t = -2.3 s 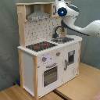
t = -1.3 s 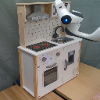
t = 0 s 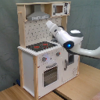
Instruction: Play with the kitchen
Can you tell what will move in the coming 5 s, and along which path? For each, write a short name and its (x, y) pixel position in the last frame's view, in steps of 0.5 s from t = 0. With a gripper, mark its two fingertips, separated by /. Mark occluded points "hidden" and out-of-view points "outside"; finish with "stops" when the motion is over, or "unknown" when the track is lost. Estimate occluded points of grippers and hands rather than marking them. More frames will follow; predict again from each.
gripper: (50, 22)/(56, 28) (46, 29)/(53, 32) (46, 37)/(52, 39) (49, 41)/(55, 43) (52, 46)/(58, 47) (52, 51)/(59, 51) (54, 55)/(59, 56) (54, 57)/(59, 58) (55, 58)/(60, 61) (55, 59)/(59, 63) (56, 59)/(59, 64)

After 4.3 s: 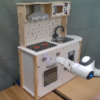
gripper: (55, 59)/(59, 62) (56, 59)/(59, 63) (56, 59)/(59, 64) (56, 60)/(58, 66) (57, 61)/(58, 67) (57, 60)/(58, 68) (57, 59)/(57, 67) (57, 60)/(56, 68) (55, 61)/(55, 69) (53, 61)/(54, 68) (53, 64)/(53, 64)

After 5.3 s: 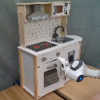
white toy oven door with window: (51, 78) (53, 79) (54, 80) stops
gripper: (55, 65)/(55, 65) (56, 66)/(56, 66) (58, 68)/(58, 68) (58, 69)/(58, 69) (58, 69)/(58, 70) (58, 64)/(57, 72) (56, 59)/(56, 67) (56, 52)/(55, 60) (56, 45)/(56, 54) (56, 40)/(57, 48) (56, 35)/(57, 43)

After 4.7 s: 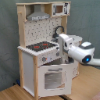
gripper: (56, 38)/(57, 47) (56, 34)/(57, 42) (56, 30)/(58, 38) (56, 28)/(58, 35) (55, 26)/(58, 33) (54, 27)/(58, 33) (54, 30)/(59, 35) (53, 35)/(59, 40) (54, 38)/(60, 43) (55, 41)/(62, 46) (56, 45)/(64, 49)

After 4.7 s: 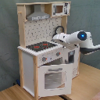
gripper: (55, 43)/(63, 47) (57, 46)/(64, 50) (57, 50)/(65, 53) (57, 54)/(66, 57) (57, 58)/(66, 60) (58, 60)/(66, 61) (59, 62)/(68, 62) (60, 64)/(68, 63) (60, 64)/(67, 63) (64, 64)/(64, 64) (63, 66)/(63, 66)

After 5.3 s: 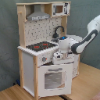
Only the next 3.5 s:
white toy oven door with window: (55, 80) (55, 80) (55, 80) (55, 81) (56, 82) (56, 83) (56, 84) (56, 85)
gripper: (63, 67)/(63, 67) (63, 69)/(63, 69) (63, 69)/(63, 69) (62, 68)/(62, 68) (62, 69)/(62, 69) (63, 70)/(63, 70) (63, 70)/(63, 70) (63, 72)/(63, 72)

